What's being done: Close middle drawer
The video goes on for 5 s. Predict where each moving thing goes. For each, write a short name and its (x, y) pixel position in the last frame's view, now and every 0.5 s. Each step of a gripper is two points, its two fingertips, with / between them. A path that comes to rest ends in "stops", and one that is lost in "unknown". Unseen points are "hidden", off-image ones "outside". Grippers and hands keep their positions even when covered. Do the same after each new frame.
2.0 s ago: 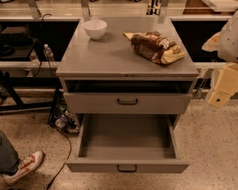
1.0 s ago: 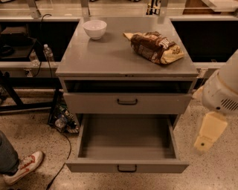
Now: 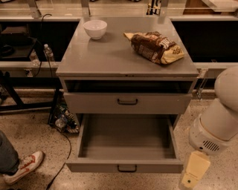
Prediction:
gray drawer with black handle: (127, 144) (127, 144) (127, 144) (127, 144) (127, 144) (127, 144) (127, 144) (127, 144) (127, 144) (127, 141) (127, 137)
robot gripper: (184, 189)/(180, 184) (177, 189)/(174, 187) (169, 189)/(167, 189) (166, 188)/(164, 183) (166, 181)/(165, 177) (165, 176)/(164, 172) (166, 176)/(164, 172) (169, 176)/(167, 172) (170, 175)/(168, 172) (169, 168)/(168, 165) (168, 161)/(167, 157)

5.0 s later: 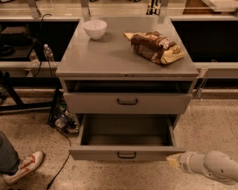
gray drawer with black handle: (127, 137) (127, 137) (126, 136) (126, 132) (126, 128) (126, 128) (126, 128) (126, 126) stops
robot gripper: (168, 161)/(167, 157) (166, 160)/(165, 157) (161, 158)/(160, 154) (157, 152)/(156, 149) (155, 144)/(154, 141) (153, 143)/(152, 140) (152, 142)/(151, 139) (151, 138)/(150, 135) (152, 138)/(151, 135) (152, 137)/(151, 134) (152, 136)/(151, 133)

